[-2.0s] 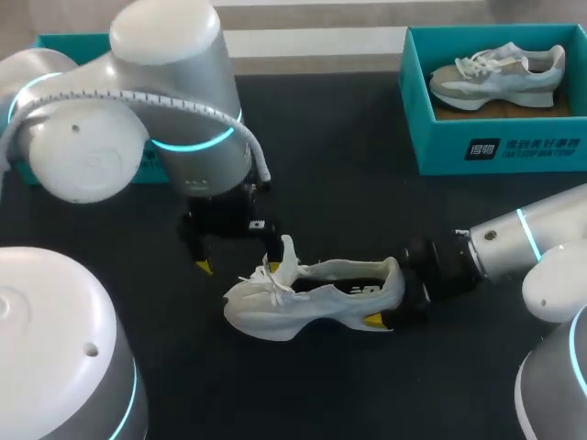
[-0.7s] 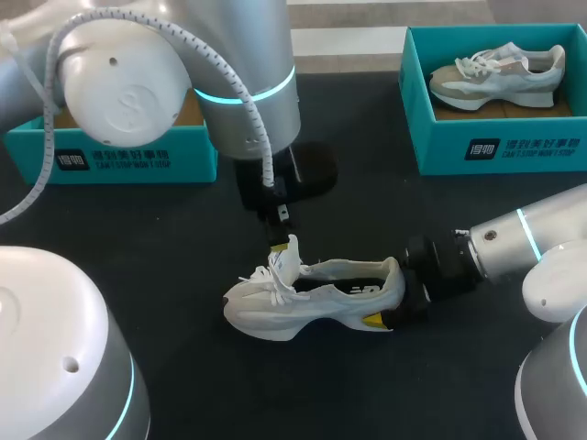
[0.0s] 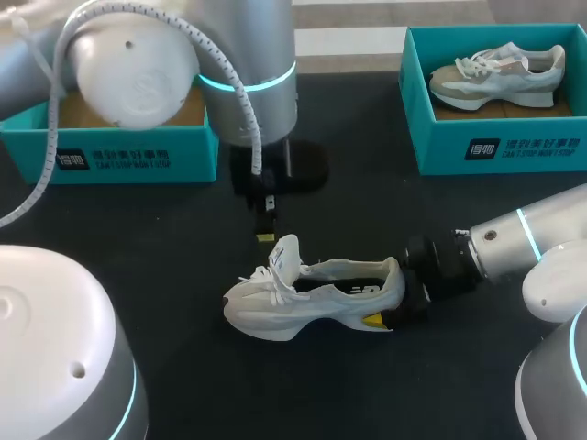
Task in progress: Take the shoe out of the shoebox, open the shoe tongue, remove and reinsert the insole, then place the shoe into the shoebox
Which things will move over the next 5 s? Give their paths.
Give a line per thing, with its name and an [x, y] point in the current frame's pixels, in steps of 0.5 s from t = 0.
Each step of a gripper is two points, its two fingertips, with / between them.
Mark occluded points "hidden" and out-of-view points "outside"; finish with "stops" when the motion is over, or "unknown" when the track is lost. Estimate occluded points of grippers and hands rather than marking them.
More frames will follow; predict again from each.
robot's left gripper: [268, 242]/[268, 243] [277, 243]/[277, 244] [310, 251]/[310, 252] [328, 275]/[328, 275] [346, 282]/[346, 283] [354, 294]/[354, 295] [347, 305]/[347, 309] [345, 301]/[345, 315] [342, 302]/[342, 305] [337, 297]/[336, 299] [326, 280]/[326, 281]

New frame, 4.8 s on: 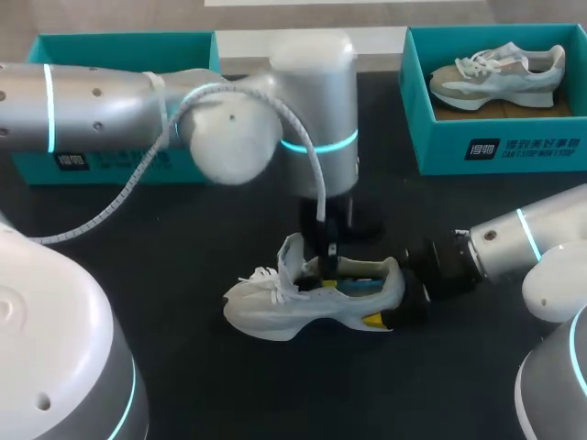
blue and black insole: [319, 291] [321, 282] [333, 280] [344, 284] [344, 281] [344, 282] [343, 280] [345, 278] [355, 273] [364, 262] [365, 238]
robot's left gripper: [330, 289]/[330, 291] [330, 273]/[330, 274] [347, 273]/[347, 274] [363, 275]/[364, 284] [362, 272]/[363, 292] [366, 276]/[367, 297] [362, 268]/[365, 289] [357, 271]/[358, 284] [365, 281]/[365, 283] [387, 255]/[388, 258] [387, 232]/[387, 234]

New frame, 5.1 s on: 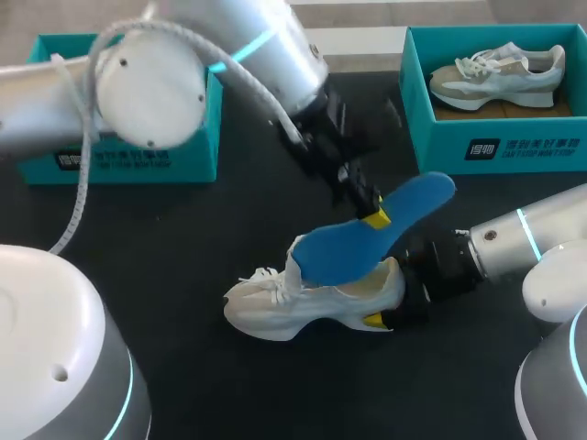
blue and black insole: [365, 234] [349, 185] [341, 173] [333, 161] [335, 159] [339, 160] [342, 161] [340, 160] [335, 161] [334, 169] [333, 173]
robot's left gripper: [383, 226]/[384, 228] [367, 174]/[367, 175] [357, 138]/[357, 138] [345, 136]/[345, 136] [347, 127]/[347, 127] [351, 109]/[350, 108] [354, 116]/[354, 115] [357, 112]/[356, 111] [336, 125]/[335, 125] [334, 133]/[333, 132] [334, 138]/[334, 138]

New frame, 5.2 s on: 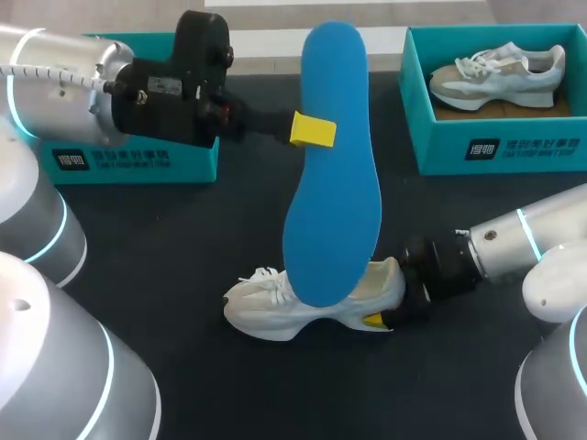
robot's right gripper: [364, 325]/[359, 288] [364, 325]/[359, 288] [365, 327]/[359, 287] [367, 328]/[362, 287] [376, 317]/[374, 275] [375, 308]/[381, 266] [371, 301]/[377, 257] [367, 297]/[371, 253] [364, 296]/[367, 252] [361, 292]/[365, 248] [352, 281]/[354, 238]

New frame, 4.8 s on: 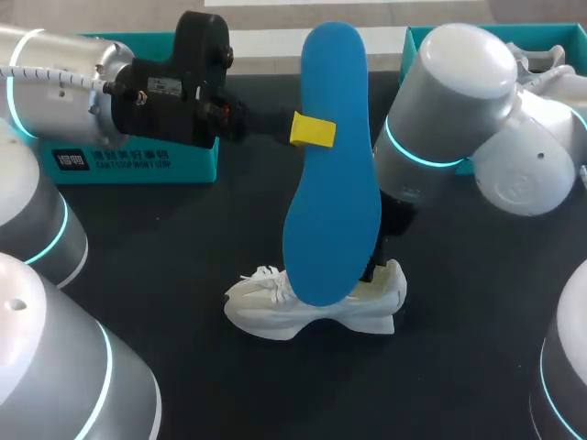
white sneaker: [313, 300] [313, 300] [313, 300] [311, 282] [309, 269] [307, 256] [308, 246] [310, 255] [312, 267] [314, 272] [315, 273]
robot's right gripper: [355, 283]/[358, 239] [345, 284]/[347, 242] [338, 286]/[339, 272] [339, 273]/[340, 272] [341, 266]/[342, 265] [335, 257]/[336, 257] [331, 261]/[332, 261] [335, 267]/[337, 267] [334, 279]/[336, 279] [332, 289]/[336, 289] [309, 267]/[342, 279]

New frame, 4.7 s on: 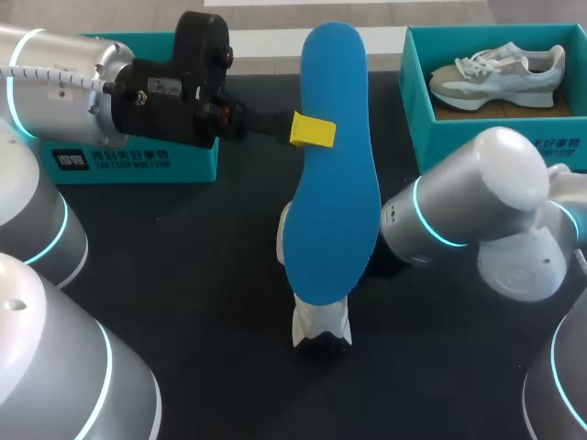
blue and black insole: [333, 174] [333, 174] [333, 174] [333, 174] [333, 174] [333, 174] [333, 174] [333, 174] [333, 174] [332, 169] [324, 143]
robot's right gripper: [322, 282]/[337, 286] [313, 249]/[350, 267] [332, 250]/[362, 270] [340, 203]/[358, 229] [361, 188]/[367, 216] [362, 163]/[361, 194] [369, 147]/[366, 186] [368, 155]/[366, 198] stops

